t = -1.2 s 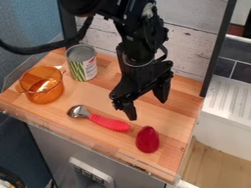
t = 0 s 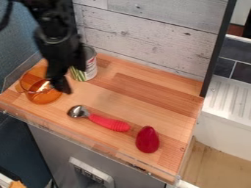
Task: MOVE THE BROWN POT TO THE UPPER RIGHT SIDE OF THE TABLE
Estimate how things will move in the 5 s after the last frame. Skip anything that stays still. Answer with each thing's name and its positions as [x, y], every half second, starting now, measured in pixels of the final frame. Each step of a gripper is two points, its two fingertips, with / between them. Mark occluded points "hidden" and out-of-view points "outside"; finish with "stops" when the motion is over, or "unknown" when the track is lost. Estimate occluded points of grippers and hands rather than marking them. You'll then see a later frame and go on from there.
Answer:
translucent orange-brown pot: [42, 84] [42, 84] [42, 84] [42, 84] [43, 83] [42, 78] [62, 60] [109, 53] [143, 69] [166, 86] [170, 93]
black robot gripper: [69, 93]/[83, 71] [47, 94]/[58, 72] [35, 99]/[44, 78] [40, 108]/[47, 91] [41, 107]/[46, 97] [40, 99]/[42, 95] [57, 83]/[60, 79] [99, 78]/[102, 74] [131, 92]/[134, 88] [152, 106]/[155, 102] [155, 111]/[159, 107]

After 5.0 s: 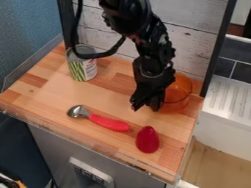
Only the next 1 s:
black robot gripper: [155, 111]/[159, 107] [153, 115]/[161, 106] [146, 115]/[166, 100]

